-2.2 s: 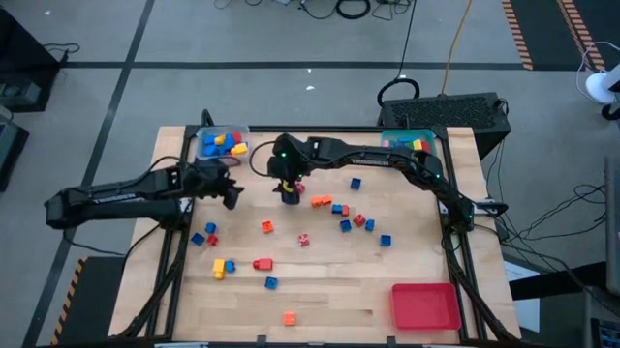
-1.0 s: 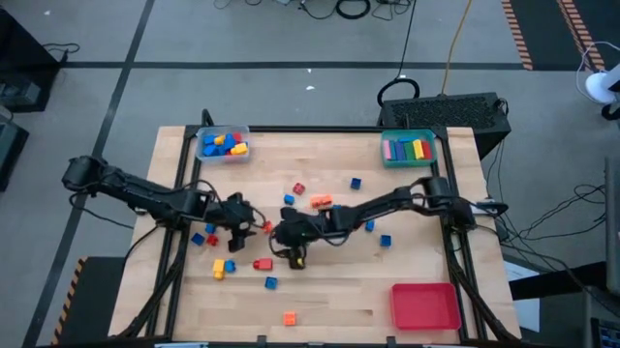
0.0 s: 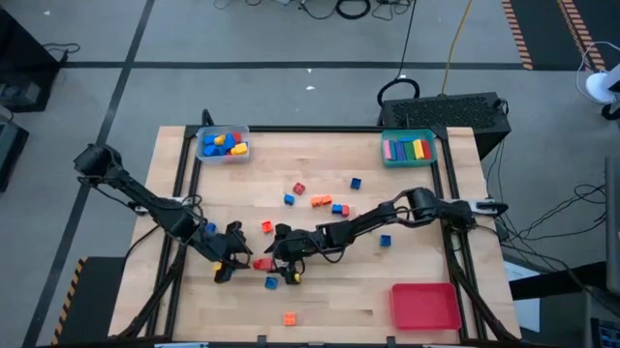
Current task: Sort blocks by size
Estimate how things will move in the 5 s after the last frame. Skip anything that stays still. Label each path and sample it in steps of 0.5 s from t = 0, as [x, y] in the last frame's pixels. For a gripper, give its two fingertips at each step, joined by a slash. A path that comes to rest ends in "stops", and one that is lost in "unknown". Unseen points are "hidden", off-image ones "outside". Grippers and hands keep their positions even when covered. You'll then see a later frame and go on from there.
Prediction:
large red block: [263, 264] [263, 263] [261, 262] [259, 261] [251, 236] [237, 196] [224, 156] [211, 148] stops
robot's left gripper: [253, 255]/[250, 268] [256, 258]/[254, 271] [259, 255]/[258, 268] [262, 256]/[261, 269] [263, 252]/[263, 260] [248, 197]/[252, 204] [221, 153]/[229, 156] [204, 142]/[217, 144] [216, 143]/[232, 147] [241, 167]/[254, 176] [251, 222]/[254, 236]
robot's right gripper: [267, 271]/[265, 253] [266, 267]/[265, 255] [264, 263]/[263, 256] [263, 263]/[262, 256] [262, 259]/[262, 248] [282, 232]/[286, 218] [281, 232]/[285, 218] [277, 234]/[280, 220] [272, 240]/[274, 226] [269, 251]/[270, 236] [273, 268]/[270, 252]

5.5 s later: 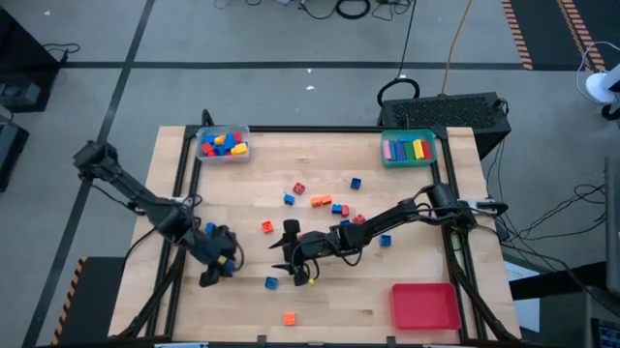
large yellow block: [219, 269] [219, 269] hidden hidden hidden hidden [259, 268] [268, 267] [277, 265] stops
small blue block: [230, 266] [230, 266] [228, 260] [227, 257] [228, 257] [232, 257] hidden hidden [240, 253] stops
robot's left gripper: [235, 260]/[233, 276] [230, 266]/[228, 282] [226, 253]/[227, 269] [209, 259]/[223, 266] [214, 264]/[228, 270] [227, 259]/[233, 265] [260, 262]/[261, 271] [276, 260]/[275, 268] [278, 259]/[277, 267] stops

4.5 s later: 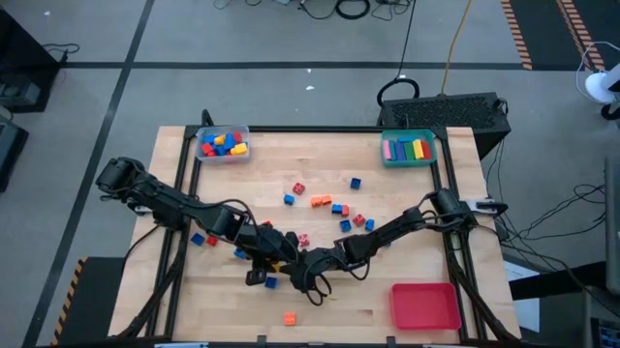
large yellow block: [277, 266] [277, 267] [274, 264] [269, 248] [264, 232] hidden hidden hidden hidden hidden [220, 138]
robot's left gripper: [279, 259]/[279, 268] [281, 259]/[281, 268] [276, 245]/[276, 259] [250, 218]/[254, 237] [253, 211]/[257, 229] [264, 215]/[267, 232] [258, 209]/[261, 218] [233, 169]/[239, 176] [225, 134]/[232, 139] [215, 137]/[222, 140] [209, 139]/[223, 145]
robot's right gripper: [275, 266]/[270, 256] [274, 266]/[271, 260] [275, 262]/[273, 258] [270, 233]/[270, 227] [266, 225]/[266, 219] [266, 225]/[266, 219] [265, 221]/[267, 210] [269, 218]/[274, 202] [272, 219]/[276, 203] [274, 215]/[278, 199] [276, 210]/[280, 195]

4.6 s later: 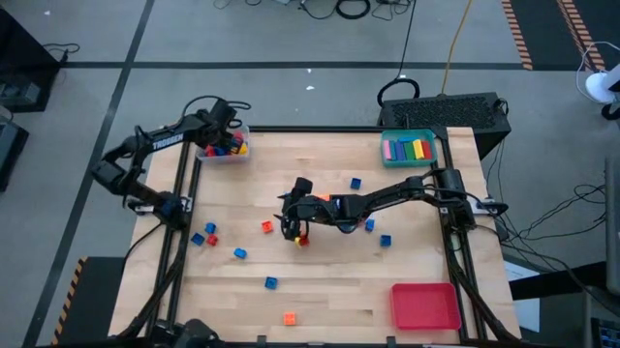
small blue block: [210, 228] [210, 228] [210, 228] [210, 228] hidden hidden hidden hidden [258, 224] stops
small red block: [212, 240] [212, 240] [212, 240] [212, 240] [212, 240] [212, 240] hidden [266, 249] stops
robot's left gripper: [215, 137]/[224, 140] [208, 142]/[222, 148] [203, 182]/[215, 191] [195, 216]/[202, 229] [191, 226]/[195, 240] [192, 221]/[194, 235] [205, 225]/[208, 239] [261, 213]/[262, 228] [217, 221]/[222, 235] [198, 229]/[201, 239] [192, 237]/[192, 237]
robot's right gripper: [274, 212]/[278, 197] [276, 210]/[280, 195] [276, 214]/[279, 198] [277, 220]/[279, 204] [277, 223]/[278, 207] [278, 224]/[280, 208] [287, 216]/[289, 199] [295, 209]/[297, 192] [301, 212]/[303, 195] [304, 215]/[306, 199] [304, 213]/[306, 201]

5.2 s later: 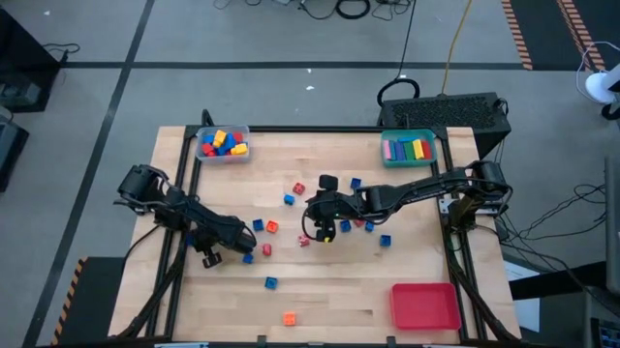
small blue block: [193, 238] hidden [230, 230] [230, 230] [230, 230] [230, 230] [230, 230] hidden hidden [230, 230] hidden
small red block: hidden hidden [345, 211] hidden hidden hidden hidden [369, 201] stops
robot's left gripper: [191, 241]/[192, 241] [231, 233]/[231, 234] [253, 212]/[253, 213] [272, 214]/[275, 225] [296, 210]/[298, 222] [295, 211]/[297, 223] [283, 208]/[287, 219] [286, 209]/[290, 221] [308, 222]/[308, 235] [308, 228]/[307, 241] [307, 234]/[305, 248]
robot's right gripper: [305, 213]/[306, 202] [305, 211]/[306, 202] [310, 203]/[312, 193] [338, 198]/[340, 188] [334, 211]/[337, 195] [336, 215]/[338, 204] [333, 210]/[334, 206] [379, 252]/[380, 248] [406, 299]/[407, 295] [402, 308]/[409, 296] [396, 301]/[403, 289]

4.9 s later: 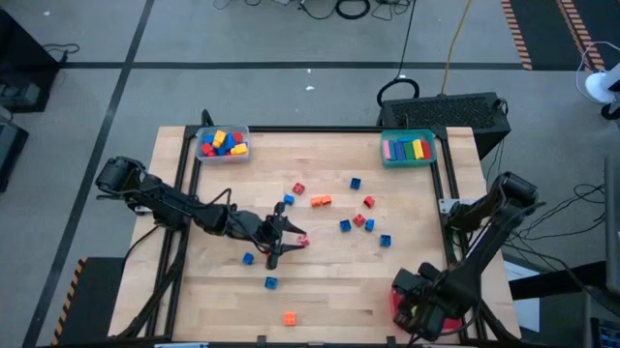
small blue block: [386, 241] [386, 241] hidden hidden hidden hidden hidden hidden hidden [432, 304] [432, 304]
robot's right gripper: [399, 306]/[406, 293] [385, 259]/[395, 249] [378, 241]/[393, 234] [375, 246]/[390, 240] [379, 242]/[385, 239] [384, 273]/[391, 268] [415, 305]/[423, 301] [422, 309]/[432, 304] [400, 284]/[418, 276] [372, 244]/[385, 231] [368, 231]/[374, 214]

